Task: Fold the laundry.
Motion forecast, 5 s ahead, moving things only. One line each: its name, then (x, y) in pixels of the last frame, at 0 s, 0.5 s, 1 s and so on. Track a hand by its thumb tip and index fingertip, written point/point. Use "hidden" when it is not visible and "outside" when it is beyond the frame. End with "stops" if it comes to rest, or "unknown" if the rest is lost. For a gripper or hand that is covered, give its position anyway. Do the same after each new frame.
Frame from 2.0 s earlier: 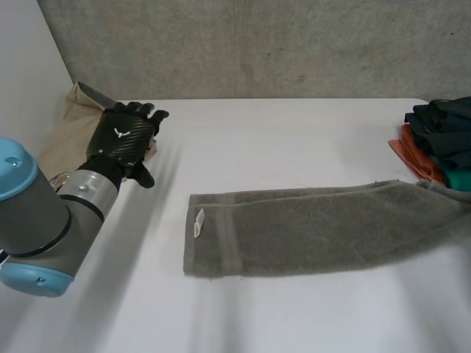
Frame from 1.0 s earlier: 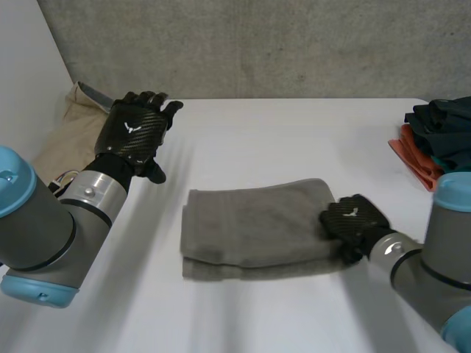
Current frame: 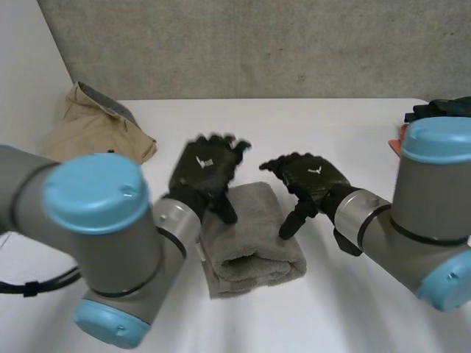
grey towel: (249, 240) (248, 240) (243, 239) (239, 234) (238, 231) (241, 198) (324, 91) (450, 114) (449, 121) stops
left robot hand: (232, 221)/(249, 145) (222, 255)/(233, 185) (243, 202)/(282, 126) (249, 188)/(298, 111) (249, 195)/(296, 117) (243, 189)/(290, 111) (235, 161)/(281, 79) (241, 166)/(289, 85) (251, 174)/(304, 90) (158, 74)/(145, 16) (95, 149)/(108, 99)
right robot hand: (283, 235)/(261, 167) (288, 259)/(261, 200) (266, 270)/(237, 210) (258, 269)/(231, 211) (258, 267)/(230, 210) (258, 228)/(234, 179) (333, 99)/(320, 65) outside outside (458, 65)/(469, 1) (376, 185)/(354, 118)

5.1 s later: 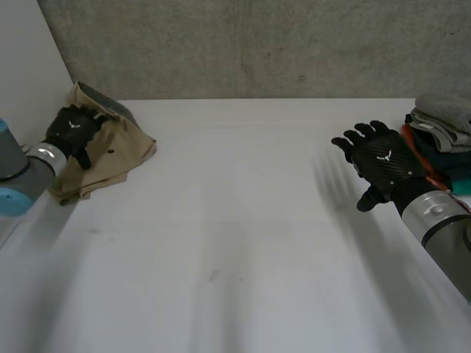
tan shorts: (93, 146) (93, 146) (93, 145) (96, 145) (194, 153) (205, 201) (205, 201) (219, 99) (228, 188) (217, 201) (218, 197)
left robot hand: (87, 167)/(107, 118) (93, 180)/(114, 138) (93, 180)/(106, 142) (89, 173)/(95, 152) (202, 94)/(212, 72) (212, 212)/(230, 150) (166, 267)/(176, 210) (129, 60)/(120, 33) (152, 109)/(153, 90) (135, 112)/(136, 61) (136, 273)/(152, 229)
right robot hand: (361, 208)/(333, 140) (360, 219)/(332, 154) (359, 223)/(331, 159) (360, 224)/(332, 160) (375, 210)/(350, 143) (364, 221)/(345, 153) (274, 235)/(264, 192) (347, 43)/(339, 18) (327, 94)/(318, 71) (318, 139)/(297, 74) (318, 247)/(292, 213)

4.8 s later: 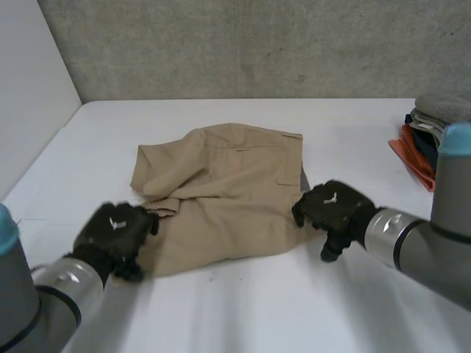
tan shorts: (217, 201) (219, 191) (221, 173) (236, 164) (250, 156) (262, 175) (269, 236) (272, 197) (274, 197) (287, 202) (304, 212)
left robot hand: (138, 277)/(155, 229) (135, 267)/(147, 229) (129, 197)/(141, 168) (144, 197)/(156, 168) (159, 196)/(171, 169) (166, 213)/(182, 185) (160, 257)/(185, 224) (198, 157)/(216, 119) (212, 174)/(237, 111) (203, 183)/(226, 112) (201, 180)/(222, 104)
right robot hand: (326, 257)/(298, 222) (305, 232)/(283, 200) (327, 182)/(307, 158) (333, 178)/(315, 154) (339, 175)/(324, 151) (350, 198)/(334, 174) (369, 263)/(346, 237) (367, 191)/(348, 153) (367, 216)/(350, 172) (382, 208)/(369, 184) (391, 185)/(368, 154)

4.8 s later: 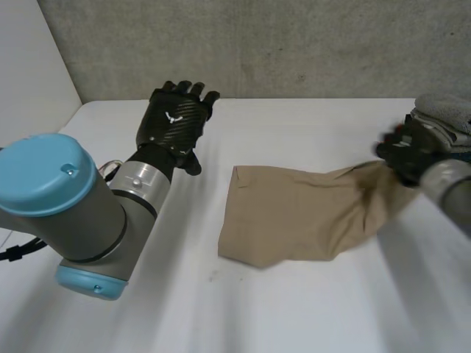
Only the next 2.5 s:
tan shorts: (309, 211) (297, 214) (285, 217) (274, 218) (267, 209) (263, 204)
left robot hand: (197, 172)/(217, 94) (207, 191)/(229, 119) (218, 209)/(241, 144) (232, 220)/(258, 158) (256, 200)/(298, 129) (270, 188)/(322, 113)
right robot hand: (400, 179)/(379, 153) (376, 193)/(352, 156) (351, 208)/(326, 159) (327, 220)/(301, 163) (303, 219)/(285, 168) (289, 219)/(275, 171)

